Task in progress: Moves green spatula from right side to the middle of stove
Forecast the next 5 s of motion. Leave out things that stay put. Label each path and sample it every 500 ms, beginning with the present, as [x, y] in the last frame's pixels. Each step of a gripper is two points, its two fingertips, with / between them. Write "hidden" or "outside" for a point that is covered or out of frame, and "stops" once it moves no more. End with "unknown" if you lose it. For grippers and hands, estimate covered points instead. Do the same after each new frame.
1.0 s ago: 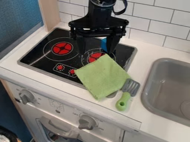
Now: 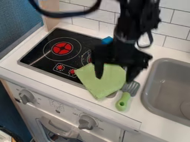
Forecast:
green-handled spatula: [127, 95] [128, 95] [128, 96] [130, 87] [132, 72] [134, 56] [132, 52] [118, 49] [104, 42] [92, 40] [80, 42]
blue cube: [109, 44] [109, 44] [109, 44] [109, 44] [109, 44] [109, 44] [109, 44] [108, 44] hidden hidden [99, 35]
black robot gripper: [99, 79]/[129, 83] [106, 93]/[131, 96] [114, 106]/[133, 110] [121, 104]/[138, 106] [128, 90]/[145, 89] [139, 69]/[154, 65] [139, 63]/[149, 58] [124, 58]/[134, 52] [109, 50]/[118, 45] [98, 48]/[106, 43] [88, 50]/[95, 45]

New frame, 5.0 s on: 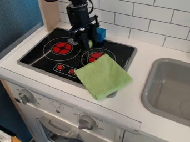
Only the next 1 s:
green-handled spatula: [80, 42] [79, 49] [78, 50]
black robot gripper: [88, 50]/[95, 45] [82, 58]/[94, 49] [79, 58]/[94, 50]

